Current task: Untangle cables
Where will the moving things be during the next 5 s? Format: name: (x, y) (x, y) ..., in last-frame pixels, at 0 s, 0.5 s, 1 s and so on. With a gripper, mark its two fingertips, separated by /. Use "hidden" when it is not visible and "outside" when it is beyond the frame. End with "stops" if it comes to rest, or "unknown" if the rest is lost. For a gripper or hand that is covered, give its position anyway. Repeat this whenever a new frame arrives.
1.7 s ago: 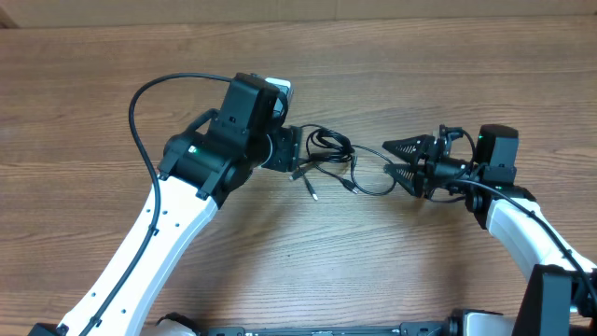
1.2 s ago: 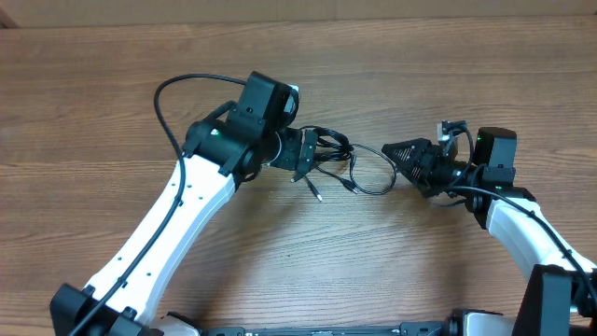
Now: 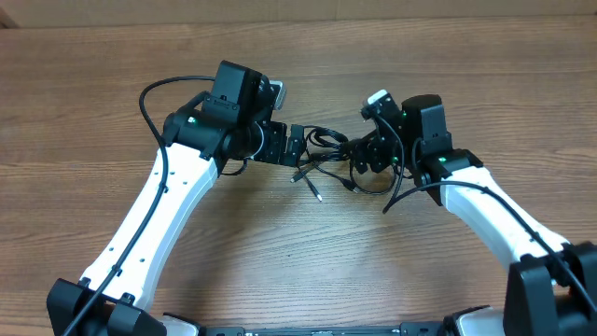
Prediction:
tangled black cable bundle: (339, 159) (339, 160) (337, 167) (338, 160) (343, 150) (344, 146) (345, 146) (365, 134) (374, 127) (364, 126) (359, 132)
robot's left gripper: (260, 141)/(304, 147) (260, 141)/(304, 147) (260, 141)/(304, 147) (260, 141)/(304, 147) (260, 141)/(304, 147) (260, 141)/(304, 147) (276, 138)/(318, 138) (316, 140)/(346, 139) (324, 141)/(352, 138) (331, 143)/(356, 130) (342, 136)/(350, 131)
robot's right gripper: (344, 146)/(374, 125) (323, 158)/(343, 138) (330, 160)/(330, 160) (342, 138)/(342, 138) (352, 140)/(352, 140) (352, 140)/(352, 140) (349, 141)/(349, 141) (369, 122)/(369, 122) (383, 115)/(383, 115) (374, 113)/(374, 113) (369, 120)/(369, 120)

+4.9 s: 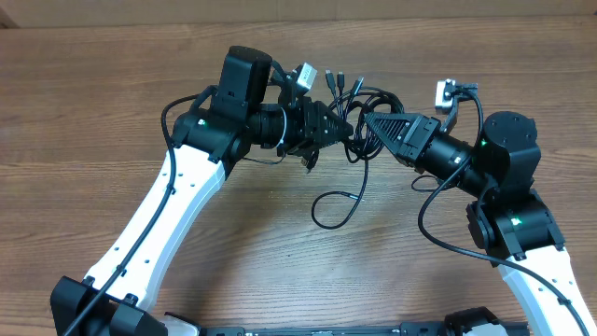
tangled black cable bundle: (359, 132) (359, 135) (359, 139) (345, 133) (334, 127) (343, 134) (357, 142) (366, 147) (380, 148) stops
robot's left gripper: (342, 136)/(351, 131) (345, 133)/(348, 132) (344, 132)/(345, 132) (337, 130)/(337, 130) (313, 124)/(313, 123) (328, 124)/(328, 124) (355, 135)/(355, 135) (319, 125)/(319, 125) (314, 134)/(315, 134) (350, 154)/(376, 168) (348, 152)/(382, 164)
robot's right gripper: (369, 120)/(369, 120) (367, 123)/(367, 123) (368, 133)/(368, 133) (364, 138)/(383, 146) (361, 139)/(385, 148) (372, 132)/(394, 141) (379, 144)/(380, 144) (393, 147)/(393, 147) (404, 142)/(404, 142) (399, 141)/(399, 141) (393, 143)/(393, 143)

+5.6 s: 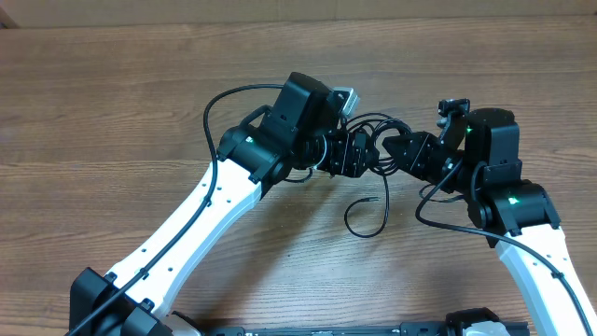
tangled black cable bundle: (377, 153) (375, 154) (376, 159) (386, 166) (412, 169) (400, 167) (379, 163) (373, 163) stops
robot's left gripper: (345, 149)/(377, 155) (360, 154)/(363, 155) (358, 160)/(358, 161) (348, 177)/(348, 177) (326, 158)/(335, 168) (337, 167)/(372, 182) (334, 166)/(380, 172) (341, 166)/(369, 168) (354, 167)/(355, 167) (353, 167)/(353, 167) (358, 143)/(358, 144)
robot's right gripper: (386, 144)/(386, 144) (376, 145)/(376, 145) (390, 148)/(390, 148) (426, 159)/(426, 159) (439, 159)/(439, 160) (410, 155)/(410, 155) (390, 152)/(390, 152) (379, 152)/(379, 152) (373, 151)/(373, 151) (375, 156)/(375, 156) (385, 165)/(385, 165)

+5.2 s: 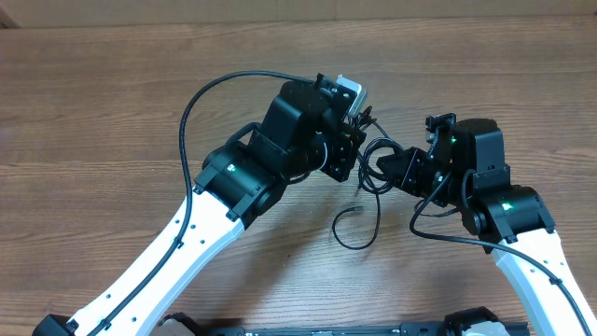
tangled black cable bundle: (370, 168) (373, 169) (371, 166) (364, 162) (359, 167) (358, 172) (334, 172) (317, 183) (332, 202) (328, 200) (326, 188)
robot's left gripper: (362, 134)/(362, 134) (401, 142)/(401, 142) (393, 138)/(393, 138) (362, 134)/(362, 134) (348, 143)/(348, 144) (336, 144)/(336, 144) (308, 134)/(309, 135) (304, 144)/(304, 145) (326, 172)/(326, 173) (311, 151)/(311, 151) (317, 145)/(317, 145)
robot's right gripper: (381, 166)/(381, 166) (379, 175)/(383, 178) (369, 171)/(395, 186) (366, 170)/(395, 187) (364, 171)/(393, 187) (364, 175)/(394, 191) (363, 176)/(394, 192) (339, 181)/(361, 162) (344, 144)/(349, 135) (346, 154)/(356, 145) (338, 149)/(344, 132)

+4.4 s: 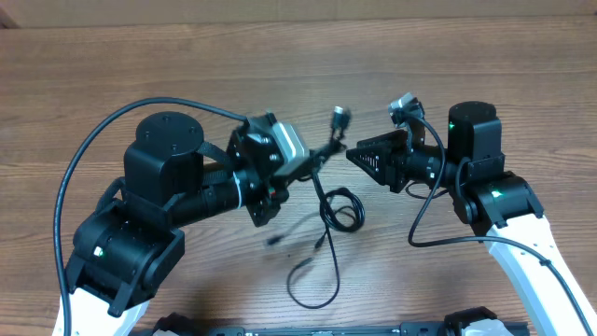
tangled black cable bundle: (329, 203) (322, 186) (341, 196) (349, 198) (342, 205) (313, 185) (297, 158) (302, 157) (323, 180) (334, 187) (328, 188)
robot's left gripper: (316, 157)/(316, 157) (312, 144)/(312, 144) (329, 150)/(329, 150) (339, 148)/(339, 148) (334, 138)/(334, 138) (320, 115)/(320, 115) (302, 90)/(302, 90) (304, 95)/(305, 95) (342, 126)/(342, 126) (350, 139)/(350, 139) (325, 108)/(326, 108)
robot's right gripper: (349, 153)/(357, 146) (338, 151)/(345, 135) (338, 147)/(343, 123) (341, 136)/(342, 135) (343, 157)/(343, 157) (334, 161)/(334, 161) (328, 209)/(322, 197) (333, 182)/(331, 162) (331, 158)/(337, 143) (334, 147)/(334, 146) (333, 161)/(333, 161)

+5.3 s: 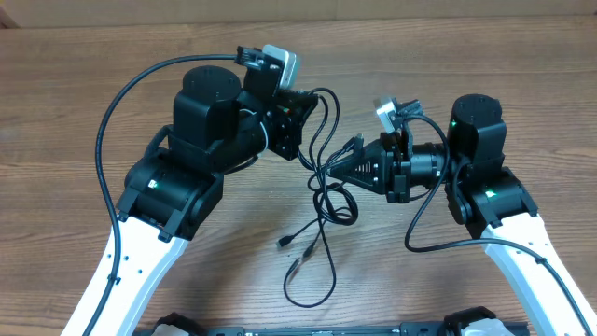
tangled black cable bundle: (326, 191) (323, 172) (322, 168) (309, 189) (291, 221) (286, 224) (285, 225) (285, 225) (285, 225) (282, 226) (279, 227)
robot's left gripper: (313, 98)/(313, 98) (325, 107)/(325, 107) (327, 109)/(328, 109) (320, 130)/(321, 131) (259, 180)/(302, 205) (256, 176)/(301, 201) (266, 159)/(311, 180) stops
robot's right gripper: (333, 171)/(333, 171) (330, 176)/(345, 160) (330, 173)/(348, 158) (330, 173)/(349, 158) (336, 167)/(364, 158) (347, 187)/(381, 185) (331, 209)/(363, 209) (319, 214)/(353, 212) (300, 215)/(332, 203) (300, 222)/(327, 211) (297, 226)/(326, 214)

